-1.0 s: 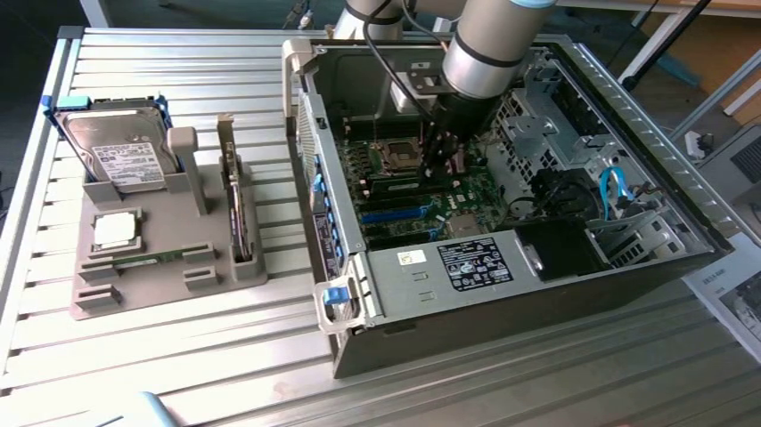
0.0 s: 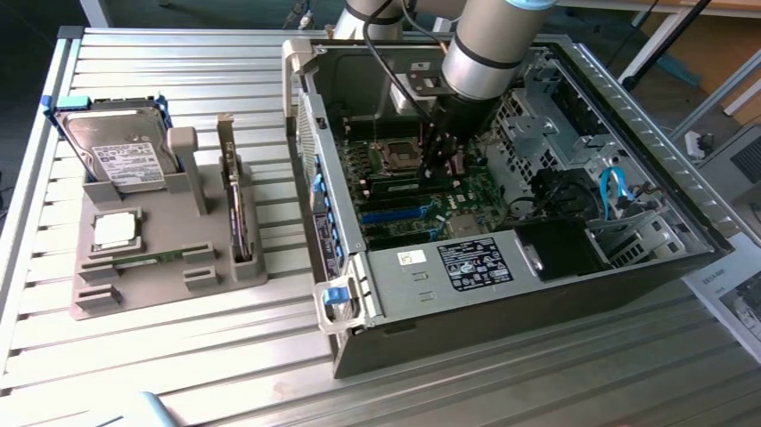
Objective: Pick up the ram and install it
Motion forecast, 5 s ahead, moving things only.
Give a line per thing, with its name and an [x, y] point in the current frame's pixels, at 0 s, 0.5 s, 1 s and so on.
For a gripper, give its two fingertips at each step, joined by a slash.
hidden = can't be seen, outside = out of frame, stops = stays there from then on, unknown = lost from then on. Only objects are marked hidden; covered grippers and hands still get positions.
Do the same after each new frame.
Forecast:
black robot gripper: [426, 183]/[423, 173] [426, 180]/[423, 171] [426, 178]/[423, 169] [426, 176]/[423, 166] [426, 174]/[423, 164] [428, 167]/[426, 158] [431, 160]/[428, 150] [434, 152]/[431, 142] [437, 144]/[435, 135] [440, 137]/[438, 127] [444, 130]/[441, 121]

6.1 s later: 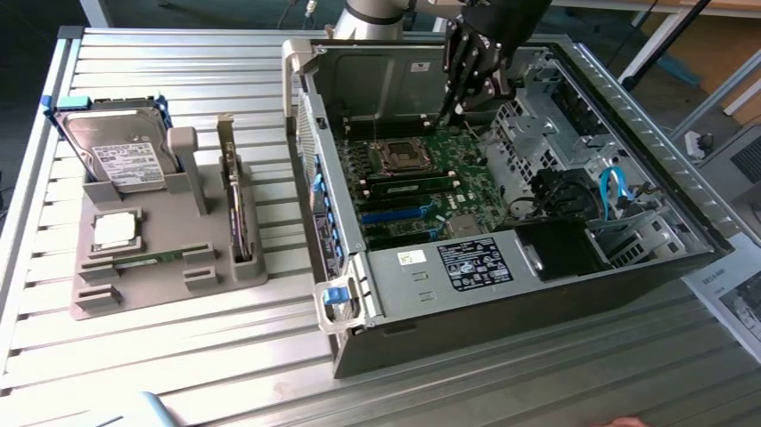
black robot gripper: [448, 125]/[445, 115] [448, 125]/[445, 115] [448, 123]/[445, 117] [447, 121]/[446, 119] [447, 121]/[446, 119] [456, 122]/[454, 120] [464, 123]/[463, 121] [472, 125]/[471, 122] [479, 127]/[477, 124] [476, 132]/[474, 129] [472, 140]/[471, 138]

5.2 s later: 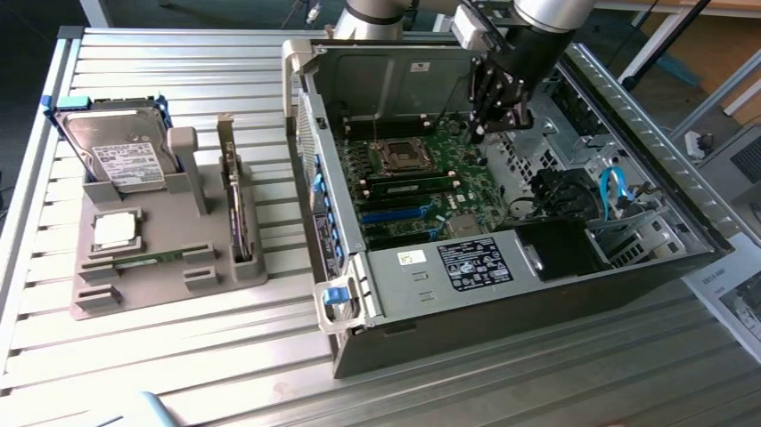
black robot gripper: [471, 144]/[470, 141] [467, 151]/[466, 149] [464, 158]/[463, 155] [461, 162]/[460, 160] [459, 166]/[458, 164] [457, 170]/[456, 168] [455, 174]/[454, 171] stops

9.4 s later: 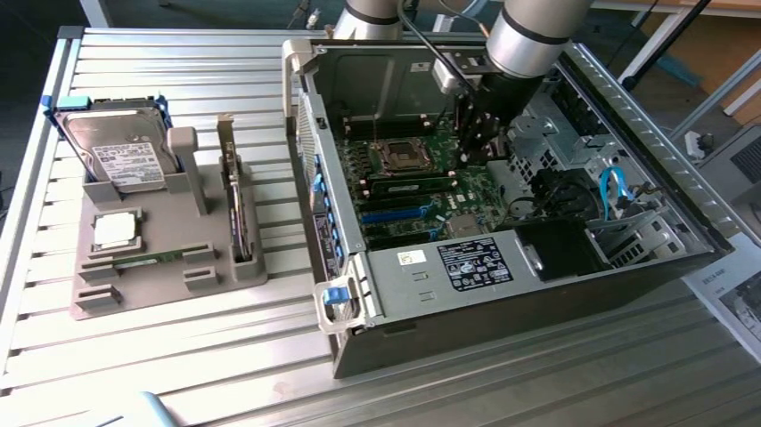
black robot gripper: [455, 168]/[454, 166] [442, 169]/[441, 167] [430, 170]/[428, 167] [419, 170]/[417, 168] [408, 171]/[406, 168] [396, 171]/[395, 169] [387, 172]/[386, 170] [382, 173]/[381, 171] stops

